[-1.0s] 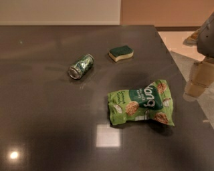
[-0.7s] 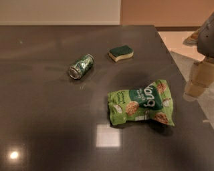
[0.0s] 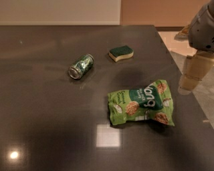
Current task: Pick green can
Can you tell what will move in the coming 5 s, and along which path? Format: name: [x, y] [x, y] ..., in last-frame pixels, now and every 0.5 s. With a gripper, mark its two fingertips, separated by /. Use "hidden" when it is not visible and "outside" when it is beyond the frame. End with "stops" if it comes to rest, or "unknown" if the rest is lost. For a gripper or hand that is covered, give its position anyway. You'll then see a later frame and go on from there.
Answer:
green soda can: [81, 66] [81, 66] [81, 66] [81, 66] [81, 66] [81, 66] [81, 66] [81, 66] [81, 66] [82, 67] [82, 60]
robot gripper: [175, 38]/[184, 93] [150, 34]/[163, 83] [124, 34]/[142, 77] [103, 35]/[126, 73] [87, 39]/[114, 72] [79, 45]/[109, 73] [71, 50]/[104, 73] [66, 56]/[100, 74] [66, 62]/[96, 75] [71, 65]/[90, 74] [73, 58]/[88, 66]

